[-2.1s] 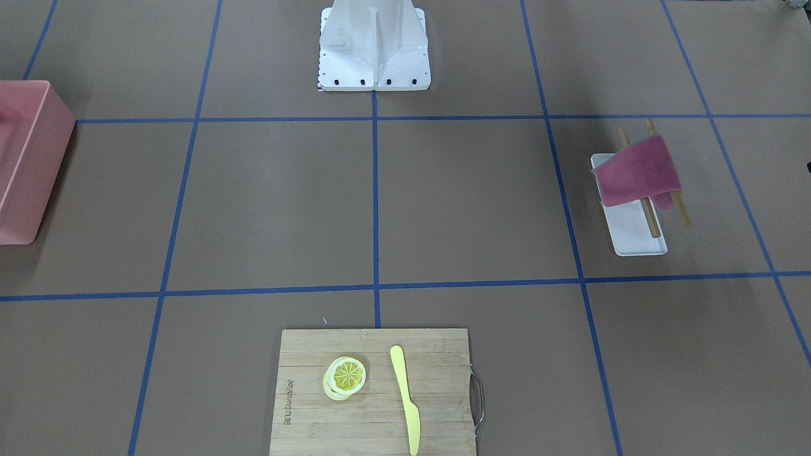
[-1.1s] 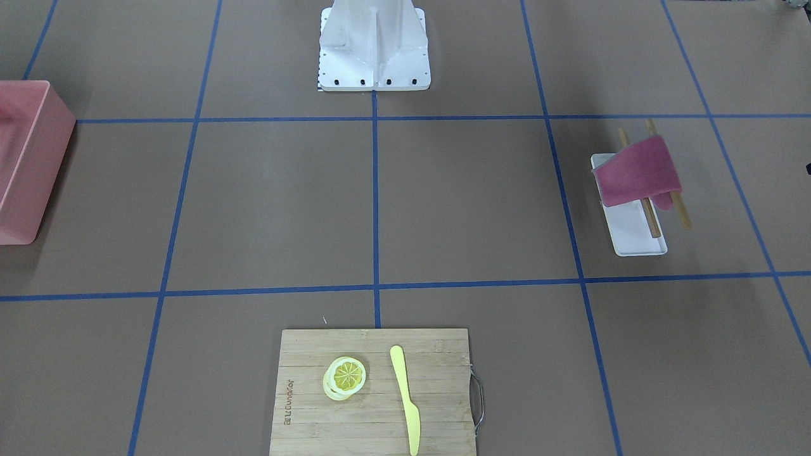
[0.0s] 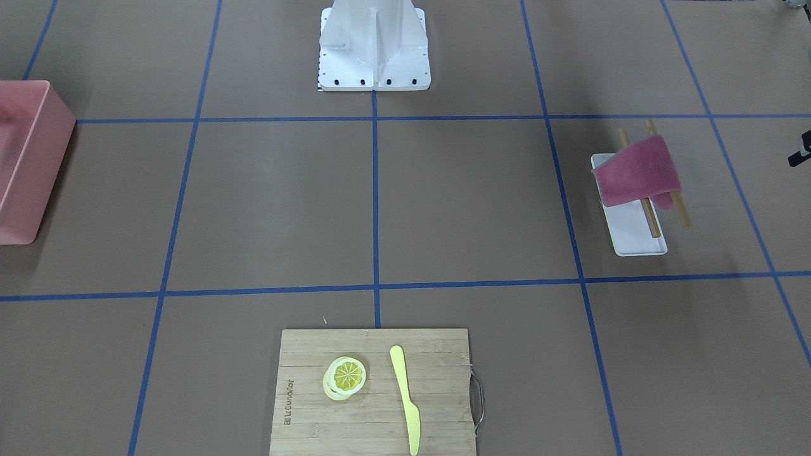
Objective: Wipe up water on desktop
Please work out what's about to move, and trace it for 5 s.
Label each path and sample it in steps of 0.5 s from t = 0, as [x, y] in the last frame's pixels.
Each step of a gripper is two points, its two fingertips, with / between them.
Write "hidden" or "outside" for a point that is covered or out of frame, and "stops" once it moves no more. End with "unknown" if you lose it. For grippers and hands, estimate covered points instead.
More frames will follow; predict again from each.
pink cloth: [637, 172] [637, 172] [637, 172] [637, 172] [638, 172] [639, 171] [639, 169] [630, 165] [607, 158] [573, 154] [474, 169]
robot's left gripper: outside/[792, 165] outside/[792, 168] [779, 192]/[739, 175] [706, 185]/[669, 175] [682, 175]/[651, 168] [669, 174]/[655, 171] [667, 169]/[659, 167] [664, 164]/[662, 163] [637, 144]/[635, 144] [530, 142]/[528, 141] [397, 153]/[394, 153]
robot's right gripper: outside outside outside outside outside outside outside outside outside outside [4, 136]/outside

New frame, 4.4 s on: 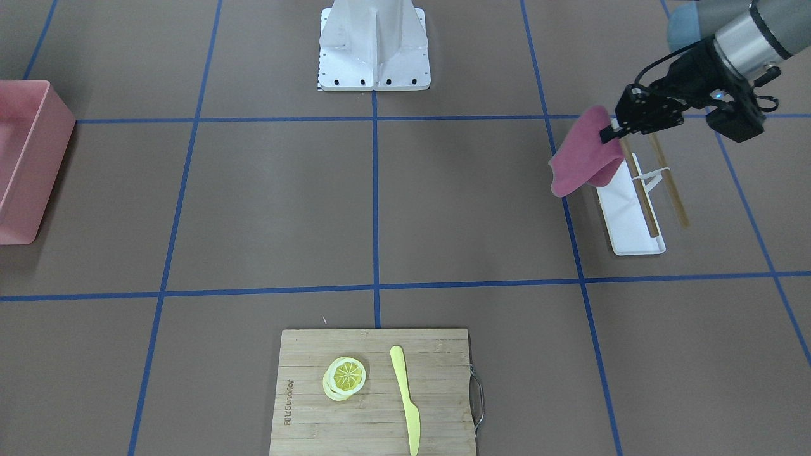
pink cloth: [587, 152] [488, 167] [390, 181] [305, 195] [303, 200] [301, 205] [298, 209] [292, 205] [291, 198] [291, 192] [296, 186]
robot's left gripper: [552, 140]/[550, 140] [410, 151]/[408, 150] [329, 163]/[327, 163] [299, 176]/[297, 176] [297, 184]/[294, 185] [295, 187]/[293, 187] [290, 193]/[288, 193] [287, 186]/[285, 187] [284, 179]/[281, 179] [281, 173]/[278, 173] [279, 167]/[274, 168]
robot's right gripper: outside outside [87, 143]/[53, 189] [215, 154]/[183, 198] [274, 143]/[241, 184] [289, 142]/[255, 182] [300, 137]/[265, 176] [300, 143]/[264, 179] [295, 151]/[264, 181] [286, 165]/[279, 172] [284, 167]/[282, 169]

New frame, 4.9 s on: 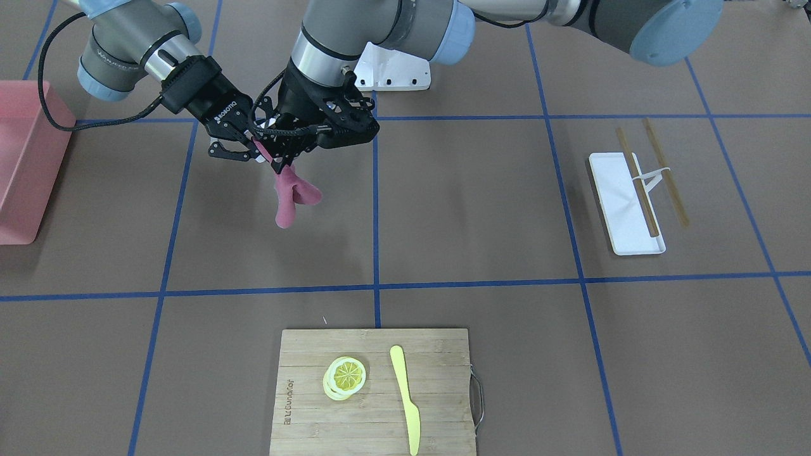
pink cloth: [290, 187] [310, 181] [329, 174] [347, 158] [316, 157] [248, 170] [217, 178] [280, 176] [277, 176] [226, 179] [164, 178]
robot's left gripper: [280, 169]/[275, 170] [299, 158]/[274, 160] [403, 158]/[359, 163] [528, 186]/[494, 197] [585, 199]/[559, 215] [625, 190]/[602, 205] [637, 171]/[612, 180] [644, 176]/[614, 183] [656, 184]/[622, 189] [659, 185]/[622, 188] [653, 180]/[616, 182]
robot's right gripper: [284, 167]/[282, 169] [286, 167]/[284, 169] [317, 166]/[315, 168] [363, 141]/[361, 142] [316, 140]/[314, 141] [210, 163]/[207, 163] [203, 169]/[201, 170] [301, 163]/[299, 163] [306, 165]/[304, 165] [217, 173]/[215, 173] [170, 167]/[167, 168]

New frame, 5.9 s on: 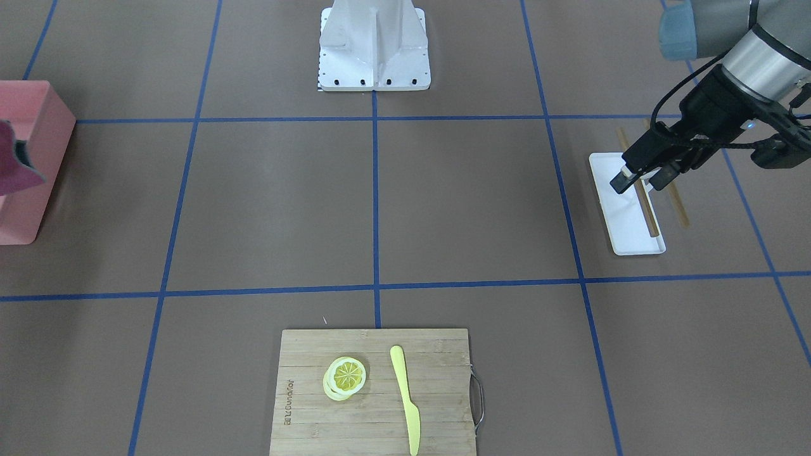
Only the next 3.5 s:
robot's left gripper: [651, 188]/[614, 190] [649, 195]/[613, 197] [655, 198]/[620, 200] [734, 191]/[691, 182] outside/[772, 164] outside/[809, 143] outside/[800, 141] outside/[800, 143]

